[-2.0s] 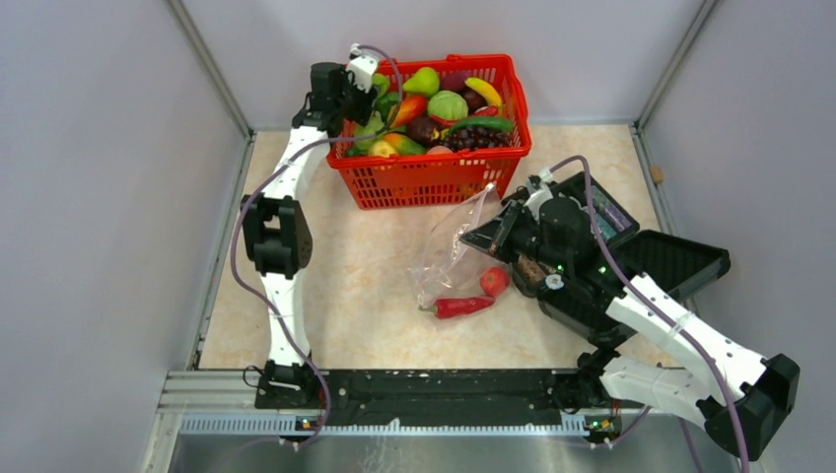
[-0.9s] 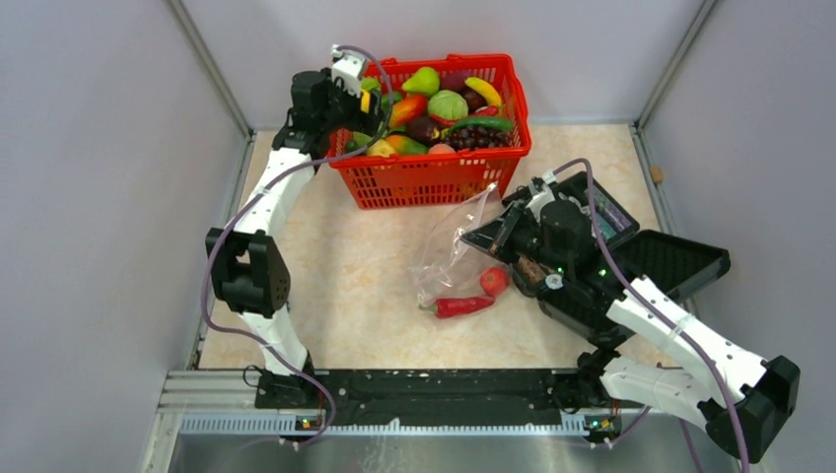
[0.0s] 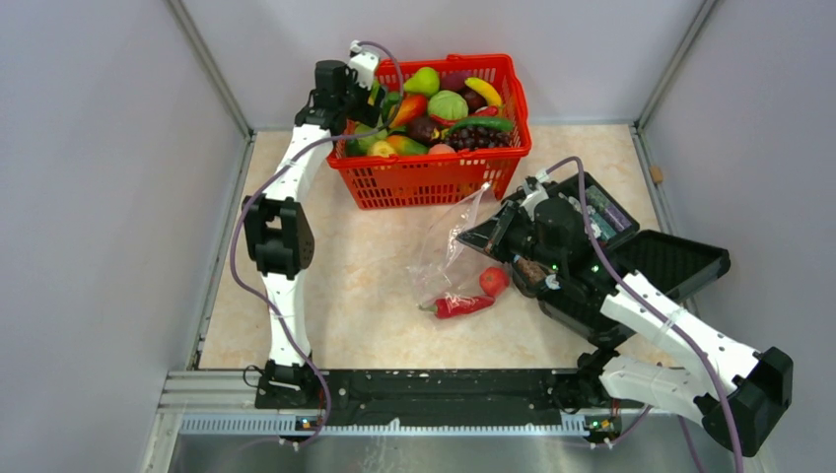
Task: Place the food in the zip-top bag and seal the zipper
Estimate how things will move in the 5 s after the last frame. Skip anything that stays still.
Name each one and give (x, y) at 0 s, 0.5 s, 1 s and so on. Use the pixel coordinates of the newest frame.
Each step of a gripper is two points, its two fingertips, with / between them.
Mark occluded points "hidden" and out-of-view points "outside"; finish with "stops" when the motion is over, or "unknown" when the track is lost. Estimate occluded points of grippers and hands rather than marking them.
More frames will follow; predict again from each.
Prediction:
yellow lemon: (364, 114) (372, 118) (377, 118) (382, 118) (393, 128) (401, 157) (445, 229) (444, 224) (446, 227) (446, 235) (449, 257)
robot's left gripper: (347, 96)/(377, 110) (347, 99)/(373, 117) (352, 104)/(368, 116) (360, 103)/(379, 115) (379, 123)/(397, 134) (388, 146)/(402, 164) (437, 219)/(442, 239) (434, 214)/(447, 232) (434, 218)/(447, 236) (432, 208)/(451, 238) (414, 187)/(438, 224)

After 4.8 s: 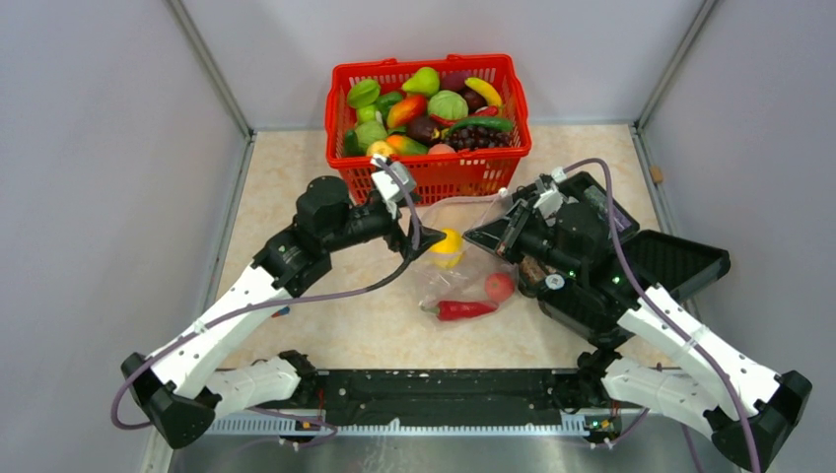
clear zip-top bag: (466, 259) (465, 259) (470, 264) (473, 265) (479, 266) (482, 269) (476, 267) (474, 267) stops
yellow lemon: (447, 247) (454, 277) (467, 293) (471, 291) (472, 290) (472, 291) (470, 290) stops
dark green cucumber: (353, 144) (353, 144) hidden hidden hidden hidden hidden (347, 142) (342, 133) (373, 147) (406, 191)
robot's left gripper: (424, 200)/(446, 233) (401, 181)/(429, 217) (366, 161)/(406, 187) (324, 125)/(364, 136) (336, 116)/(371, 130) (333, 119)/(367, 135) (339, 128)/(358, 136) (347, 133)/(350, 135) (327, 117)/(333, 118) (350, 122)/(355, 126) (388, 183)/(390, 190)
robot's right gripper: (465, 234)/(465, 234) (468, 229)/(468, 229) (478, 240)/(478, 240) (469, 240)/(469, 240) (491, 243)/(491, 243) (502, 250)/(502, 250) (488, 249)/(488, 249) (483, 243)/(483, 243) (478, 242)/(478, 242) (474, 241)/(474, 241) (472, 238)/(472, 238)

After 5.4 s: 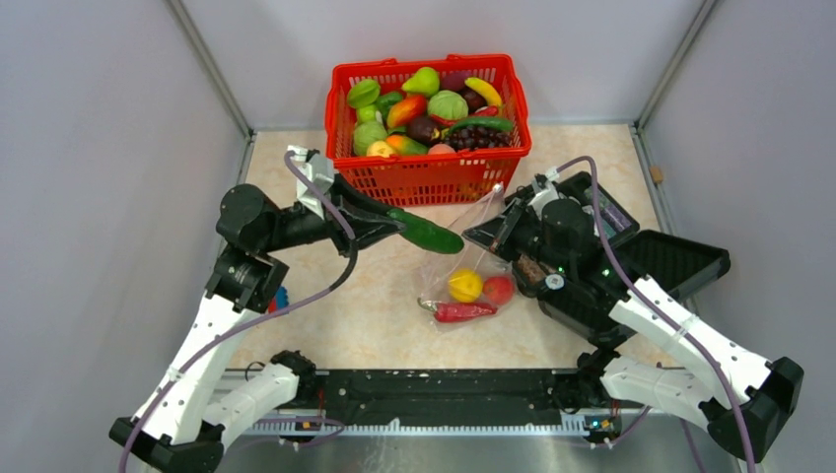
dark green cucumber: (426, 231) (426, 230) (432, 228) (443, 224) (447, 244) (451, 260) stops
robot's left gripper: (406, 215)/(407, 222) (420, 217)/(423, 222) (423, 208)/(427, 213) (448, 213)/(451, 219) (431, 206)/(451, 239) (420, 212)/(442, 245) (427, 233)/(429, 236) (436, 232)/(436, 232) (433, 217)/(442, 228) (404, 181)/(435, 214) (359, 120)/(390, 138)
robot's right gripper: (465, 233)/(465, 233) (465, 232)/(465, 232) (460, 234)/(460, 234) (460, 236)/(460, 236) (465, 235)/(465, 235) (467, 234)/(467, 234) (466, 240)/(466, 240) (478, 247)/(478, 247) (492, 261)/(492, 261) stops

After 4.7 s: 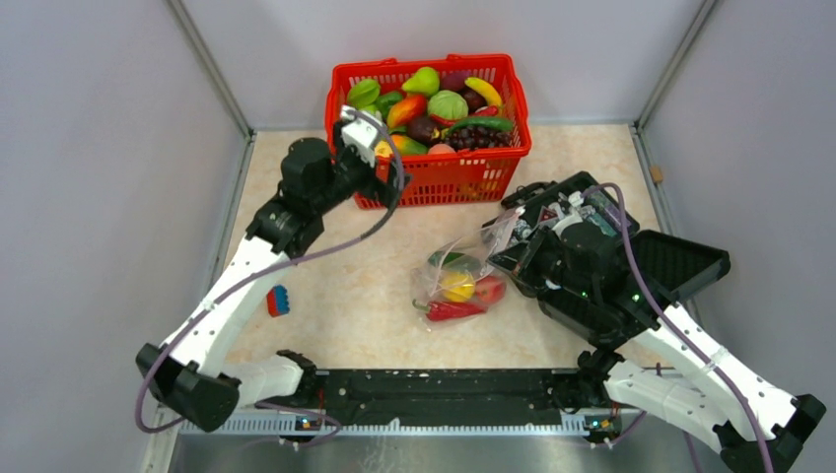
red plastic basket: (428, 131) (428, 131) (423, 133) (417, 136) (390, 152) (379, 159) stops
pale green cabbage: (447, 107) (447, 107) (443, 110) (439, 114) (415, 130) (405, 137) (405, 137) (405, 137) (405, 137) (401, 136) (389, 125)
red-orange mango: (408, 110) (408, 110) (402, 112) (397, 115) (373, 131) (362, 138) (362, 138) hidden hidden hidden hidden
robot's left gripper: (376, 149)/(411, 173) (353, 133)/(378, 148) (355, 154)/(375, 176) (334, 165)/(357, 187) (295, 192)/(325, 210) (323, 117)/(355, 135) (377, 109)/(406, 123) (388, 122)/(416, 135) (389, 126)/(419, 141) (400, 135)/(407, 139) (380, 117)/(392, 122)

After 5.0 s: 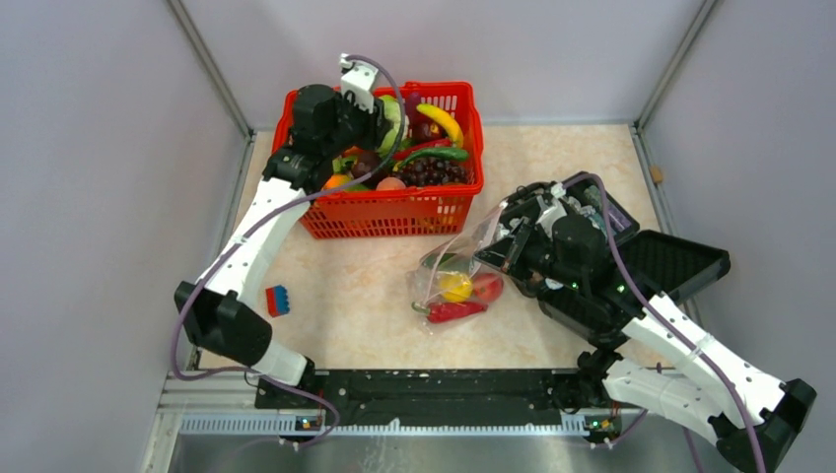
dark green cucumber: (447, 263) (447, 263) (447, 264) (448, 263) hidden hidden (470, 260) (469, 262) (473, 268) stops
pale green cabbage: (388, 124) (392, 149) (407, 172) (443, 223) (460, 257) (461, 256) (452, 245) (453, 221) (452, 222) (449, 223) (444, 221)
robot's left gripper: (379, 117)/(391, 123) (382, 139)/(394, 146) (394, 154)/(404, 164) (442, 218)/(445, 234) (458, 246)/(462, 260) (454, 240)/(460, 253) (445, 230)/(453, 242) (447, 208)/(458, 219) (447, 209)/(460, 225) (439, 208)/(453, 226) (438, 209)/(453, 229)
robot's right gripper: (475, 254)/(475, 254) (473, 251)/(473, 251) (468, 247)/(468, 247) (465, 242)/(465, 242) (465, 236)/(465, 236) (470, 236)/(470, 236) (474, 240)/(474, 240) (470, 250)/(470, 250) (468, 244)/(468, 244) (463, 241)/(463, 241) (461, 245)/(461, 245)

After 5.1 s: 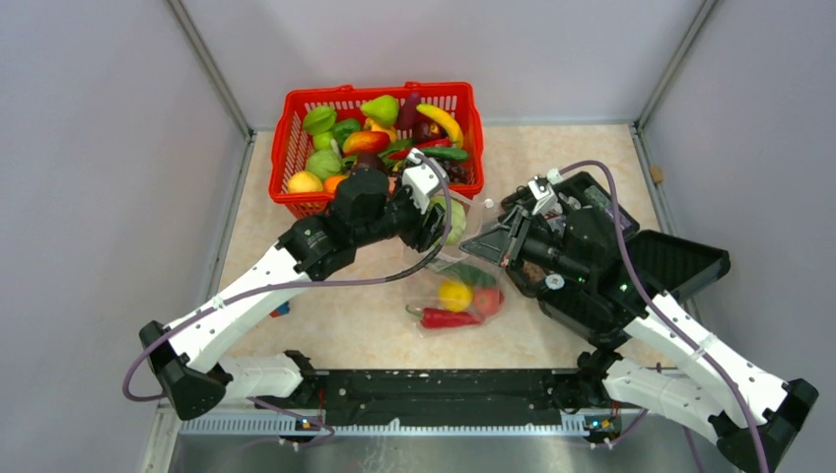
clear zip-top bag: (456, 261) (457, 264) (460, 267) (463, 270) (465, 276) stops
yellow lemon: (455, 294) (457, 295) (461, 298) (465, 303) (468, 310) stops
dark green cucumber: (470, 274) (477, 277) (484, 280) (487, 283) (487, 290) stops
pale green cabbage: (443, 221) (447, 254) (455, 290) (458, 294) stops
red chili pepper: (445, 318) (448, 317) (453, 320) (458, 323) stops
red tomato: (486, 301) (488, 304) (493, 307) (498, 311) (499, 320) stops
robot's left gripper: (433, 205)/(450, 226) (429, 196)/(455, 232) (373, 173)/(414, 200) (341, 155)/(383, 168) (335, 135)/(372, 144) (338, 123)/(370, 134) (344, 143)/(371, 152) (355, 143)/(379, 151) (368, 146)/(381, 149) (359, 141)/(372, 144) (350, 137)/(364, 142)

